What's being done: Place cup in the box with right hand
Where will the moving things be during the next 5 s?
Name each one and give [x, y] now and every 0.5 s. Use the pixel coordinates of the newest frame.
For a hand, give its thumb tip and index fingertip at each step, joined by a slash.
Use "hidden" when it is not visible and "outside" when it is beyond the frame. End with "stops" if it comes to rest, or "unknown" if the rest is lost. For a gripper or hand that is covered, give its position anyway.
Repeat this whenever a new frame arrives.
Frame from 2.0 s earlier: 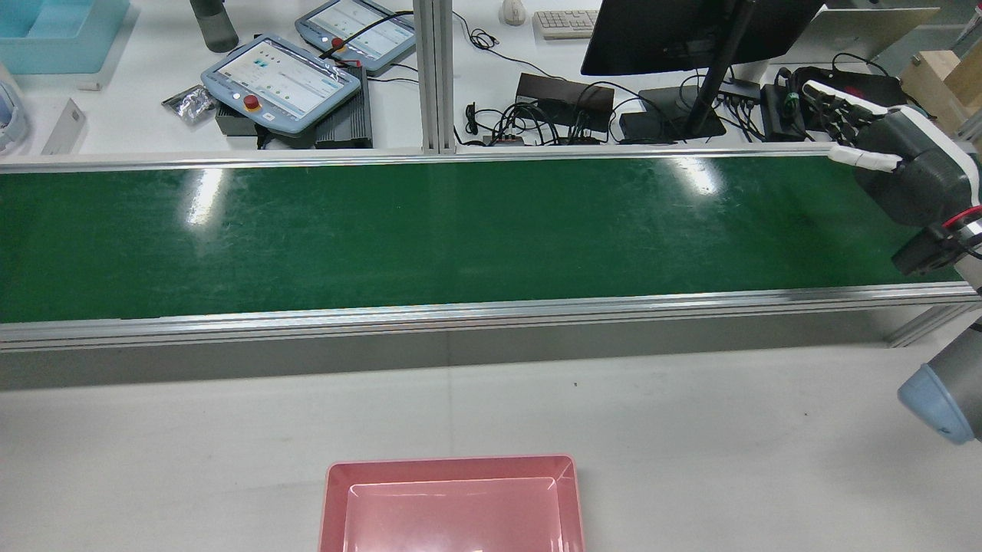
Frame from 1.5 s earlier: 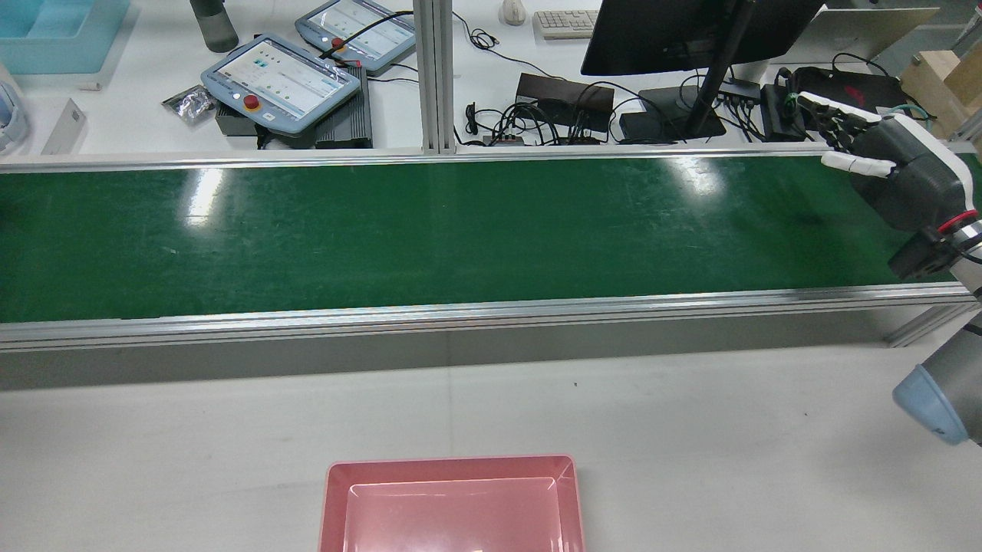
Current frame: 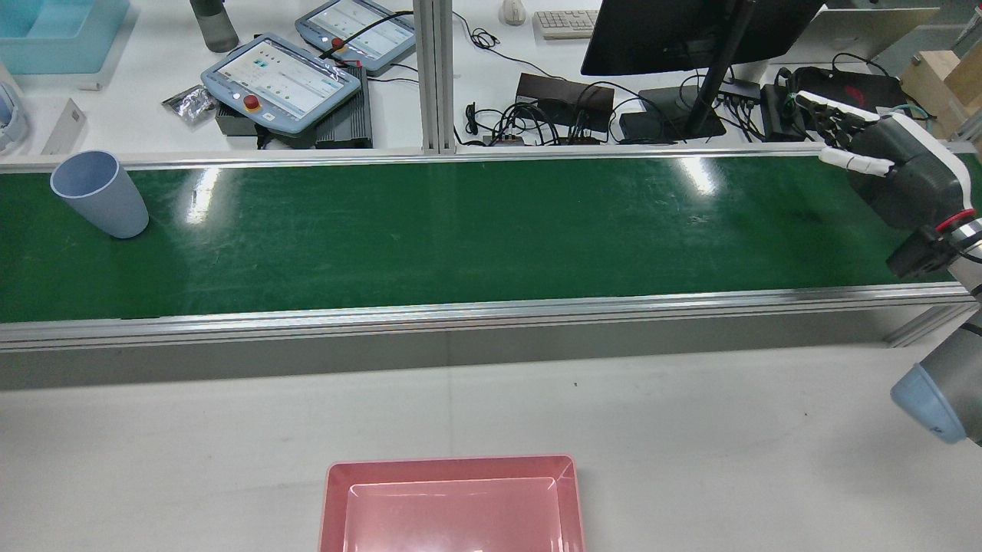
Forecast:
light blue plastic cup: [101, 193] [154, 192] [208, 190] [259, 189] [310, 187] [361, 185] [413, 184] [467, 183] [518, 181] [566, 180] [611, 179]
right black and white robot hand: [819, 155]/[796, 94] [819, 154]/[795, 94] [818, 153]/[794, 94] [816, 155]/[792, 96] [813, 157]/[790, 100] [810, 160]/[788, 103] [807, 163]/[786, 103] [798, 168]/[781, 104] [787, 173]/[776, 109] [780, 174]/[771, 112] [777, 175]/[767, 112]

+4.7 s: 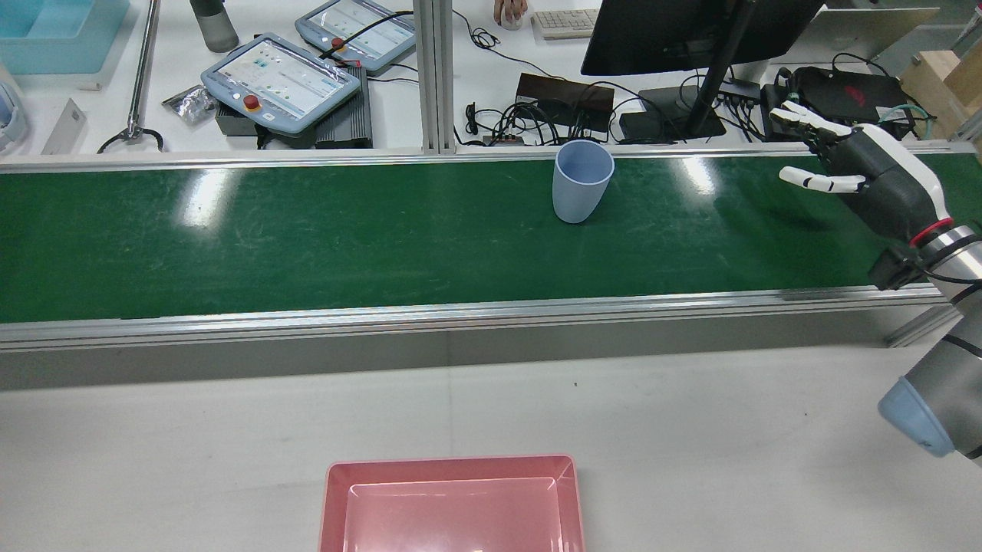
light blue plastic cup: [582, 179] [626, 178] [672, 178] [718, 177] [745, 175] [759, 172] [751, 156] [667, 175] [539, 321] [490, 423] [464, 480]
right black and white robot hand: [779, 173]/[770, 112] [776, 175]/[766, 112] [766, 181]/[753, 119] [747, 196]/[732, 131] [739, 199]/[725, 139] [737, 192]/[725, 144] [718, 174]/[705, 129] [632, 204]/[610, 144] [510, 363]/[474, 297] [465, 464]/[423, 382] [441, 520]/[398, 416]

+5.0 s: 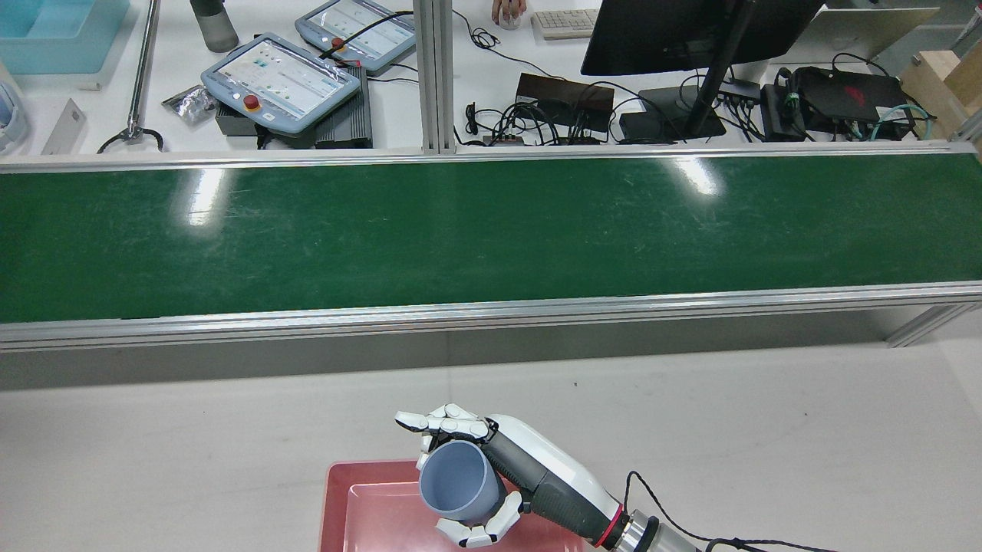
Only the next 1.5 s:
light blue plastic cup: [462, 485] [456, 501] [471, 547] [460, 541]
right black and white robot hand: [439, 524]/[396, 419] [438, 548]/[393, 423] [449, 549]/[391, 418] [430, 477]/[393, 350]

